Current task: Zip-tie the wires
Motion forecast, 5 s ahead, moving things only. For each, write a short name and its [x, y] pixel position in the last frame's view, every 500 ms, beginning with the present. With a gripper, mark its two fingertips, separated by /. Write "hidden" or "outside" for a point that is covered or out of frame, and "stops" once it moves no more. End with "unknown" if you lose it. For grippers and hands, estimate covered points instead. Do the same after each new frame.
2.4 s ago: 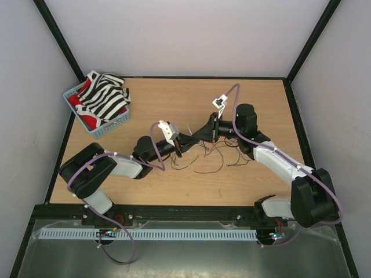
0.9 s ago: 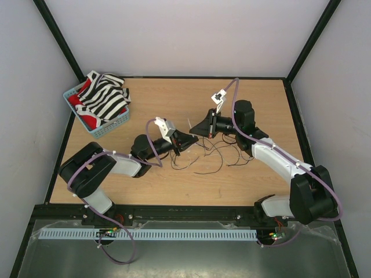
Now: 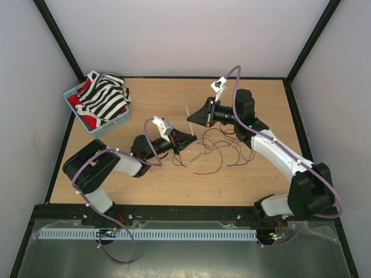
bundle of thin wires: [213, 150] [213, 150] [213, 150] [208, 150] [200, 150] [192, 151] [190, 151] [189, 150] [189, 150] [190, 150] [193, 147]
white zip tie: [191, 126] [191, 124] [188, 124] [184, 123] [182, 120] [179, 118] [178, 118] [176, 117] [176, 116] [176, 116] [171, 114]
robot's left gripper: [197, 137]/[197, 138] [197, 139]/[197, 140] [195, 140]/[195, 140] [184, 134]/[184, 135] [183, 126]/[183, 126] [183, 134]/[183, 134] [182, 135]/[182, 135] [180, 135]/[180, 135] [179, 135]/[180, 135] [179, 134]/[179, 134] [175, 132]/[175, 133]
robot's right gripper: [188, 118]/[188, 118] [189, 116]/[189, 116] [192, 112]/[192, 111] [209, 115]/[220, 106] [208, 130]/[219, 121] [204, 141]/[209, 134] [193, 149]/[197, 143] [203, 152]/[211, 146] [205, 163]/[213, 159] [215, 153]/[215, 153] [232, 145]/[232, 145]

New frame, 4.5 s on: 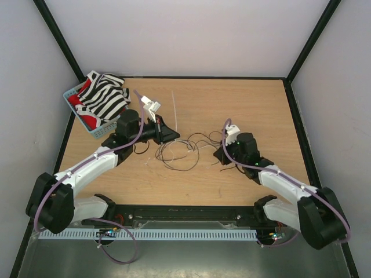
white zip tie: [176, 116] [171, 114] [169, 115] stops
robot's right gripper: [215, 154]/[215, 154] [232, 145]/[232, 145] [234, 145]/[234, 145] [220, 140]/[227, 137] [201, 144]/[206, 139] [190, 143]/[195, 138] [186, 139]/[187, 137] [199, 139]/[199, 139] [211, 138]/[211, 138] [210, 141]/[213, 139] [201, 140]/[206, 136]

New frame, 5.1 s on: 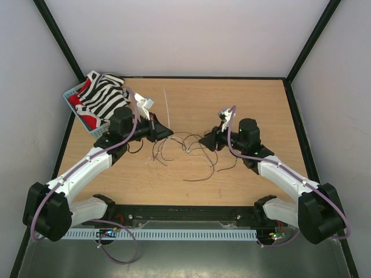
robot's right gripper: [199, 140]/[204, 136] [184, 140]/[188, 135] [183, 144]/[186, 140] [184, 143]/[184, 143] [190, 142]/[190, 141] [188, 145]/[191, 142] [186, 150]/[189, 146] [185, 148]/[186, 146] [190, 145]/[190, 145] [201, 142]/[201, 142] [195, 144]/[200, 140]

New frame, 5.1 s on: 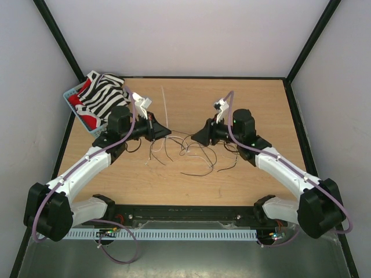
bundle of thin wires: [193, 149] [195, 150] [196, 150] [198, 149] [200, 149] [200, 149] [200, 150] [196, 150] [191, 151] [187, 150] [186, 147]
white zip tie: [166, 112] [167, 113] [169, 114] [169, 111] [169, 108] [170, 108] [171, 111] [154, 120] [148, 119] [152, 114] [159, 110]
robot's left gripper: [170, 130]/[170, 131] [174, 134]/[174, 134] [176, 135]/[176, 135] [176, 130]/[177, 131] [178, 130]/[178, 131] [179, 133]/[179, 133] [180, 136]/[180, 136] [166, 142]/[167, 142] [156, 146]/[156, 146] [169, 131]/[169, 131] [169, 129]/[169, 129]
robot's right gripper: [192, 137]/[197, 133] [176, 122]/[181, 121] [170, 123]/[170, 123] [168, 116]/[168, 116] [169, 114]/[169, 114] [170, 113]/[170, 113] [171, 116]/[171, 116] [191, 106]/[199, 102] [200, 127]/[214, 122] [205, 140]/[220, 136] [190, 173]/[200, 169]

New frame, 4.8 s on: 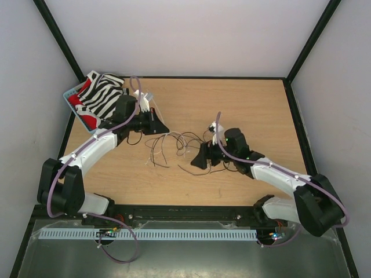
bundle of thin wires: [186, 148] [188, 147] [193, 145] [197, 140] [201, 135] stops
white zip tie: [158, 112] [161, 111] [166, 112] [169, 118] [173, 124] [176, 130] stops
robot's left gripper: [169, 130]/[169, 130] [169, 129]/[169, 129] [174, 131]/[175, 131] [185, 128]/[185, 128] [182, 138]/[182, 138] [184, 145]/[185, 145] [175, 143]/[187, 139] [161, 135]/[174, 132] [123, 132]/[142, 129] [107, 133]/[127, 131] [108, 131]/[128, 132]
robot's right gripper: [192, 162]/[202, 156] [187, 171]/[198, 166] [200, 140]/[213, 140] [222, 119]/[236, 123] [223, 121]/[237, 123] [223, 124]/[237, 124] [230, 121]/[245, 121] [233, 124]/[249, 125] [241, 139]/[258, 141] [241, 133]/[259, 135] [239, 134]/[257, 134]

